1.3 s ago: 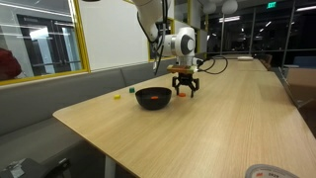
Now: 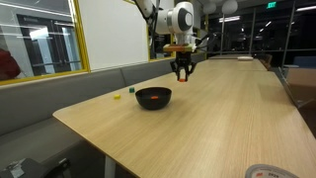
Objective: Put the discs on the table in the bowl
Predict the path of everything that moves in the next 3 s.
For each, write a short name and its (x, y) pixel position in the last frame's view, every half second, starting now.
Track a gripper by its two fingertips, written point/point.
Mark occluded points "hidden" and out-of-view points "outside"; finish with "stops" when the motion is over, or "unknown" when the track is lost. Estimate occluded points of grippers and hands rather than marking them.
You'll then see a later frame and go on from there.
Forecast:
orange disc: (182, 80) (161, 77) (148, 86) hidden hidden hidden hidden
gripper: (186, 82)/(180, 81) (164, 80)/(157, 78) (152, 88)/(144, 84) (164, 89)/(147, 83) (170, 68)/(150, 68) (154, 54)/(134, 56) (125, 41)/(107, 44)

